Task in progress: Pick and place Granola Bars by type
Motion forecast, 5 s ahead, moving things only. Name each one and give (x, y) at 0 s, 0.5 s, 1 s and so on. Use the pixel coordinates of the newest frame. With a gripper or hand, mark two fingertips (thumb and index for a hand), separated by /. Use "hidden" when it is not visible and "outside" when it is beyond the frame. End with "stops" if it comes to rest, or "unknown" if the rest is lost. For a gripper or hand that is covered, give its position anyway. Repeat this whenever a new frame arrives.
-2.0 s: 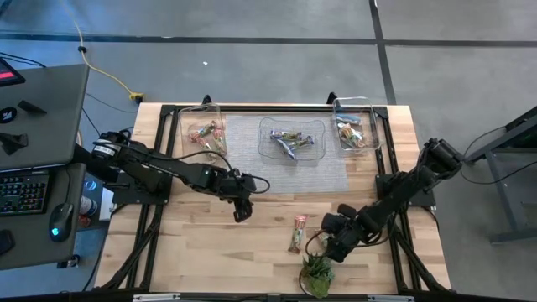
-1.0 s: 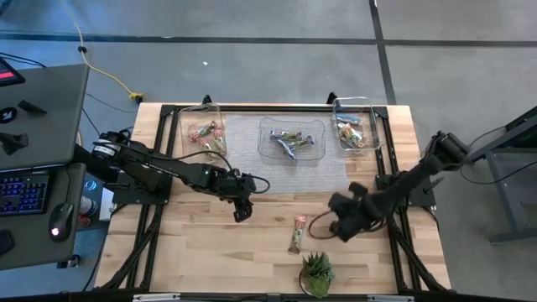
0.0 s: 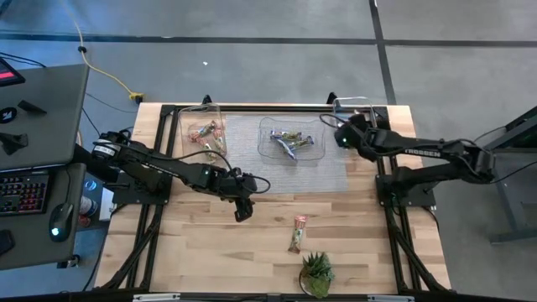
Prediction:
red granola bar: (298, 234) (298, 234) (298, 234) (294, 234) (290, 234) (279, 229) (267, 221) (267, 221) (267, 221) hidden hidden
robot's left gripper: (252, 193)/(254, 203) (251, 193)/(254, 203) (253, 185)/(254, 195) (260, 190)/(262, 200) (261, 190)/(262, 200) (260, 191)/(263, 200) (258, 210)/(260, 219) (269, 216)/(263, 225) (275, 218)/(266, 224) (270, 220)/(261, 225) (264, 218)/(261, 222)
robot's right gripper: (358, 122)/(360, 121) (324, 128)/(331, 122) (298, 205)/(295, 198) (302, 223)/(299, 219) (302, 236)/(302, 235) (268, 207)/(268, 207) (269, 170)/(269, 170) (273, 171)/(273, 171) (276, 170)/(276, 170) (287, 153)/(287, 153) (293, 147)/(293, 147)

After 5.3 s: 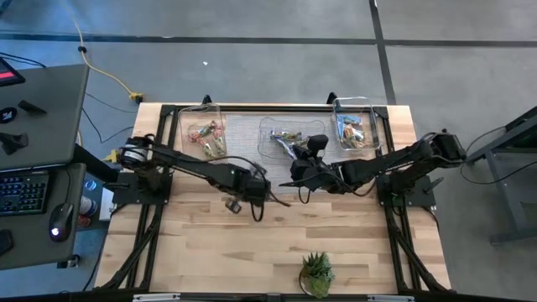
robot's left gripper: (255, 190)/(252, 194) (210, 133)/(211, 137) (207, 132)/(209, 136) (200, 122)/(206, 130) (185, 112)/(192, 120) (207, 143)/(207, 152) (215, 157)/(217, 166) (213, 157)/(216, 166) (208, 156)/(211, 165) stops
robot's right gripper: (294, 147)/(294, 147) (294, 148)/(294, 148) (288, 155)/(288, 155) (289, 156)/(289, 156) (324, 156)/(324, 156) (335, 162)/(335, 162) (338, 164)/(338, 164) (336, 173)/(336, 173) (338, 173)/(338, 172) (340, 188)/(340, 188) (338, 184)/(338, 184)

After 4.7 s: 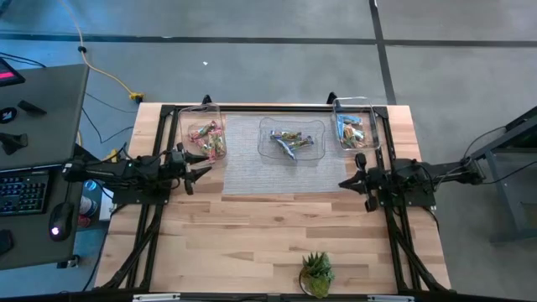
human hand: outside outside outside outside outside outside outside outside (21, 252)/(40, 243) (56, 206)/(71, 210) (60, 208)/(74, 212)
robot's left gripper: (210, 159)/(212, 168) (210, 159)/(212, 168) (210, 159)/(212, 168) (210, 159)/(212, 168) (212, 170)/(212, 181) (212, 182)/(209, 193) stops

